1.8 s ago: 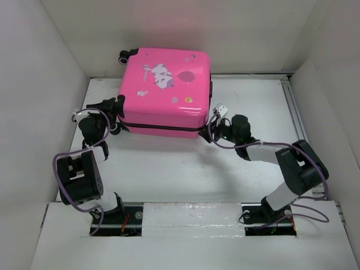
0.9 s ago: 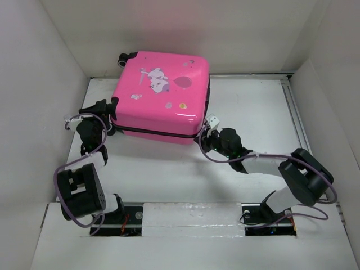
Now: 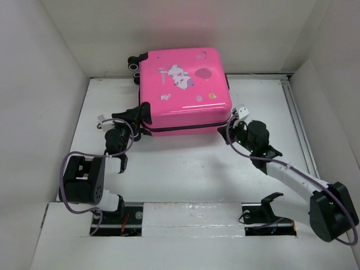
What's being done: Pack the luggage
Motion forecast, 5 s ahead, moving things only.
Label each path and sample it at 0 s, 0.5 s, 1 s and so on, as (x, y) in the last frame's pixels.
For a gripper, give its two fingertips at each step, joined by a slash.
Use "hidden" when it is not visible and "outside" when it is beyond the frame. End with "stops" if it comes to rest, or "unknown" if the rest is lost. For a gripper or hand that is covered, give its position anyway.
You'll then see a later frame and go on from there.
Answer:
pink wheeled suitcase: (183, 92) (181, 92) (180, 93) (178, 93) (180, 93) (180, 93) (180, 93) (179, 92) (188, 93) (201, 95) (206, 97)
robot's left gripper: (140, 115)/(140, 107) (139, 112)/(141, 104) (126, 110)/(130, 100) (127, 112)/(130, 102) (133, 109)/(134, 101) (133, 112)/(135, 103) (133, 115)/(135, 106) (134, 116)/(136, 107) (133, 115)/(135, 106) (167, 124)/(169, 117) (176, 130)/(179, 123)
robot's right gripper: (217, 129)/(217, 129) (222, 127)/(227, 124) (224, 124)/(230, 121) (223, 117)/(229, 113) (222, 122)/(228, 118) (223, 122)/(229, 119) (224, 120)/(226, 119) (224, 119)/(224, 119) (199, 137)/(199, 137) (173, 141)/(173, 141) (176, 146)/(178, 144)

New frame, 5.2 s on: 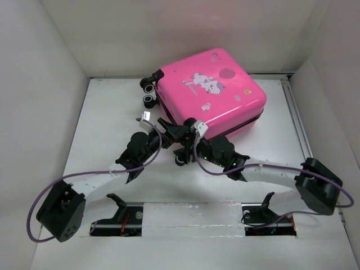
pink wheeled suitcase: (206, 98) (207, 100) (207, 100) (207, 100) (207, 100) (193, 99) (183, 100) stops
robot's left gripper: (179, 134)/(188, 127) (136, 100)/(148, 88) (145, 99)/(152, 87) (150, 89)/(150, 77) (151, 82)/(150, 75) (138, 103)/(138, 95) (131, 121)/(134, 115) (133, 122)/(137, 117) stops
robot's right gripper: (174, 150)/(181, 142) (188, 152)/(189, 150) (208, 116)/(215, 112) (235, 115)/(244, 113) (253, 120)/(254, 120) (238, 107)/(239, 107) (226, 95)/(230, 94) (235, 133)/(235, 133) (217, 140)/(221, 137) (217, 136)/(222, 134) (217, 137)/(217, 137)

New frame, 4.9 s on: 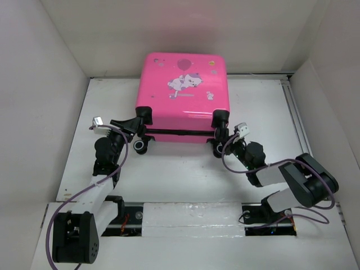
pink wheeled suitcase: (183, 100) (186, 101) (195, 101) (196, 101) (199, 102) (199, 102) (194, 99) (189, 95) (194, 91) (196, 91) (197, 91)
robot's left gripper: (135, 123)/(139, 117) (136, 122)/(139, 116) (149, 123)/(152, 119) (150, 124)/(153, 119) (158, 128)/(161, 123) (158, 128)/(162, 124) (175, 132)/(181, 132) (198, 135)/(205, 135) (204, 132)/(211, 131) (212, 131)/(219, 130) (215, 132)/(222, 130)
robot's right gripper: (218, 136)/(218, 136) (205, 145)/(205, 145) (165, 141)/(165, 141) (148, 143)/(151, 139) (184, 144)/(185, 143) (253, 93)/(255, 93) (243, 83)/(245, 83) (224, 67)/(231, 65) (233, 112)/(234, 111) (208, 157)/(211, 155) (201, 151)/(207, 147)

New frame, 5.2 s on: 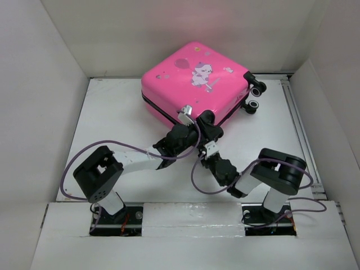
robot's left gripper: (216, 132)/(222, 130) (217, 130)/(223, 128) (216, 129)/(221, 126) (224, 132)/(229, 128) (224, 140)/(236, 139) (196, 108)/(212, 115) (172, 142)/(188, 145) (174, 148)/(189, 151) (174, 148)/(188, 151) (176, 148)/(188, 151) (179, 143)/(184, 143)
robot's right gripper: (199, 149)/(205, 145) (203, 144)/(209, 141) (203, 140)/(204, 140) (182, 154)/(182, 154) (178, 163)/(185, 156) (196, 160)/(204, 155) (212, 142)/(221, 140) (207, 142)/(214, 140) (210, 139)/(215, 137) (212, 136)/(212, 136) (200, 145)/(200, 145)

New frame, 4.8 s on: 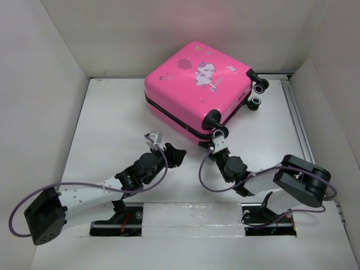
robot's left gripper: (177, 149)/(185, 150) (179, 137)/(182, 137) (176, 134)/(180, 133) (177, 136)/(182, 136) (181, 138)/(185, 138) (181, 138)/(184, 139) (196, 146)/(198, 147) (205, 141)/(210, 140) (195, 148)/(204, 146) (192, 139)/(200, 137) (200, 137)/(202, 137)
robot's right gripper: (209, 138)/(209, 138) (196, 150)/(196, 150) (205, 146)/(219, 139) (206, 142)/(211, 140) (206, 139)/(211, 137) (202, 137)/(202, 137) (215, 136)/(223, 132) (221, 134)/(229, 130) (220, 135)/(228, 130) (218, 138)/(225, 132) (215, 141)/(222, 135)

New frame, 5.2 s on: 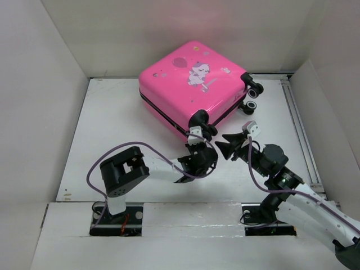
robot's left gripper: (199, 138)/(201, 138) (184, 140)/(186, 139) (183, 140)/(184, 139) (182, 140)/(184, 139) (169, 135)/(171, 135) (188, 142)/(196, 142) (187, 141)/(197, 140) (190, 138)/(192, 138) (184, 140)/(186, 140) (162, 140)/(164, 140) (147, 123)/(149, 122)
robot's right gripper: (215, 141)/(222, 135) (203, 143)/(218, 131) (190, 135)/(204, 123) (186, 139)/(196, 130) (196, 139)/(204, 133) (196, 140)/(204, 134) (197, 139)/(204, 132) (196, 139)/(203, 132) (195, 141)/(203, 135) (199, 146)/(206, 140) (198, 149)/(205, 142)

